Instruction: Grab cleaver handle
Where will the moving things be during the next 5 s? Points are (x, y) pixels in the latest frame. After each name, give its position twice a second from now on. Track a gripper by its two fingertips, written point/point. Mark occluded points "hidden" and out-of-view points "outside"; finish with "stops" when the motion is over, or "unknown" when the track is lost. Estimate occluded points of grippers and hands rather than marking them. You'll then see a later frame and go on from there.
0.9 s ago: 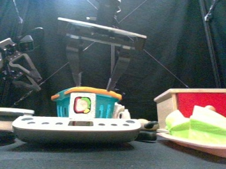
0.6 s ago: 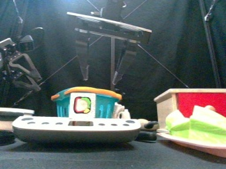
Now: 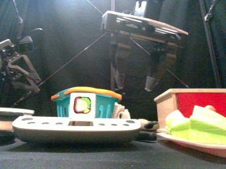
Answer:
toy cleaver with black handle: (138, 135) (138, 135) (138, 135) (138, 135) (138, 135) (138, 135) (138, 135) (139, 136) (139, 136) (139, 134) (136, 121)
white and grey kitchen scale: (77, 130) (77, 130) (77, 130) (76, 130) (75, 130) (71, 130) (65, 130) (60, 129) (58, 129) (56, 129) (56, 129)
toy sushi roll piece: (83, 105) (83, 105) (83, 105) (82, 105) (82, 105) (79, 105) (76, 106) (73, 106) (72, 106) (71, 106) (68, 106)
robot's right gripper: (117, 84)/(148, 88) (125, 94)/(151, 94) (131, 109)/(153, 106) (129, 119)/(151, 116) (127, 120)/(149, 119) (130, 122)/(152, 120) (123, 124)/(145, 123) (123, 136)/(146, 133) (123, 136)/(145, 133) (130, 135)/(141, 134) (125, 115)/(134, 115)

